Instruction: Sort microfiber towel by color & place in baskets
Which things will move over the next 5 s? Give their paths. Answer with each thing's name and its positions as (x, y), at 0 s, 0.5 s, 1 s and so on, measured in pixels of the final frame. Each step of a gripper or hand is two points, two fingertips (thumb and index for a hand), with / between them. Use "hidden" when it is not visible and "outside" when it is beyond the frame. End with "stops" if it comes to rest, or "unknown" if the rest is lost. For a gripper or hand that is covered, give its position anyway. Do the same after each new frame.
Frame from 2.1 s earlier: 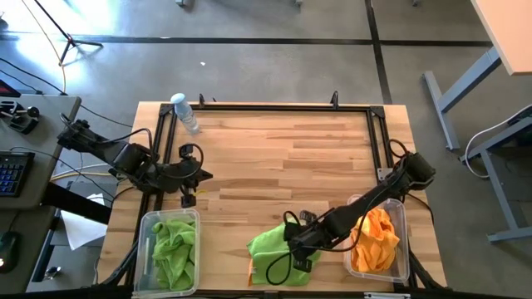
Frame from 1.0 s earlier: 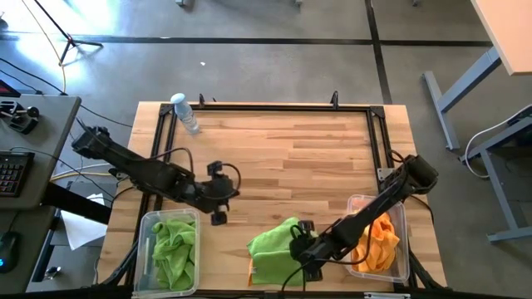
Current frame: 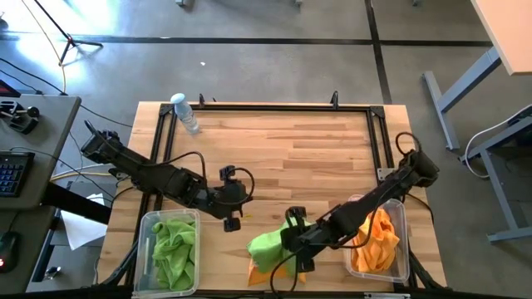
green microfiber towel: (278, 248) (275, 231) (270, 218) (265, 215) (251, 216) (205, 224) (175, 239) (170, 257) stops
robot's left gripper: (252, 198)/(252, 198) (259, 195)/(260, 202) (266, 197)/(266, 211) (264, 199)/(265, 210) (252, 203)/(252, 203) (193, 215)/(193, 215) (132, 255)/(132, 255) (158, 248)/(158, 248) (172, 248)/(172, 248) (181, 251)/(181, 251) (181, 247)/(181, 250)
robot's right gripper: (285, 244)/(285, 244) (287, 220)/(287, 220) (267, 205)/(267, 205) (261, 200)/(261, 200) (272, 206)/(272, 199) (283, 203)/(285, 193) (282, 200)/(285, 190) (281, 195)/(283, 184) (279, 197)/(282, 187) stops

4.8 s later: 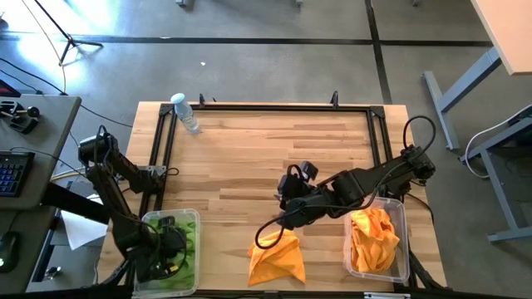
robot's left gripper: (180, 247)/(180, 248) (180, 248)/(180, 255) (169, 249)/(168, 257) (172, 247)/(171, 255) (175, 243)/(174, 251) (166, 240)/(167, 254) (166, 248)/(166, 263) (174, 249)/(175, 264) (182, 250)/(183, 264) (179, 250)/(175, 264) (172, 252)/(168, 268)
robot's right gripper: (276, 195)/(280, 186) (276, 195)/(281, 186) (273, 201)/(277, 192) (271, 210)/(276, 201) stops

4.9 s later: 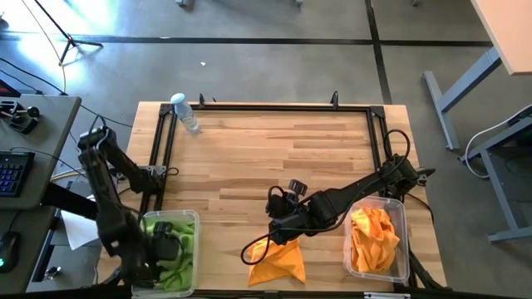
orange microfiber towel: (276, 259) (276, 259) (276, 259) (277, 260) (277, 260) (295, 232) (338, 245) (370, 252) (373, 244) stops
robot's left gripper: (173, 254)/(168, 269) (180, 232)/(176, 248) (206, 212)/(202, 228) (214, 207)/(210, 223) (215, 205)/(211, 221) (215, 205)/(211, 221) (220, 199)/(216, 215) (230, 176)/(230, 192) (234, 160)/(235, 175) (226, 147)/(229, 160) (222, 147)/(225, 159)
robot's right gripper: (273, 212)/(277, 203) (272, 219)/(275, 210) (272, 248)/(272, 239) (275, 257)/(275, 248) (278, 249)/(278, 248) (299, 228)/(299, 228) (347, 236)/(347, 235) (382, 251)/(382, 251) (375, 234)/(375, 234) (367, 240)/(367, 240) (369, 240)/(369, 240)

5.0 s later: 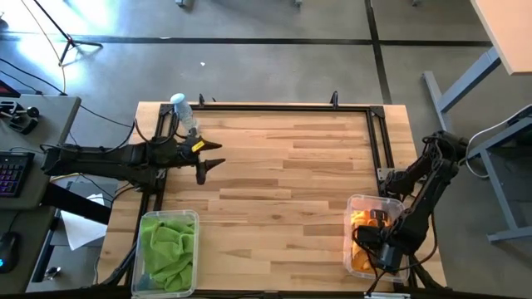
robot's left gripper: (222, 147)/(225, 159) (219, 154)/(220, 167) (210, 160)/(209, 173) stops
robot's right gripper: (369, 240)/(369, 240) (367, 240)/(367, 240) (367, 240)/(367, 240) (376, 240)/(376, 238) (382, 244)/(382, 234) (367, 225)/(367, 220) (315, 203)/(315, 203) (283, 179)/(283, 179) (299, 165)/(299, 165) (319, 167)/(319, 167) (326, 174)/(326, 174)

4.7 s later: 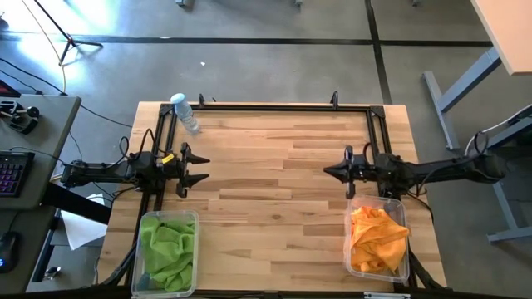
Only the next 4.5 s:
human hand: outside outside outside outside outside outside (0, 269)/(5, 257) (0, 252)/(5, 239) stops

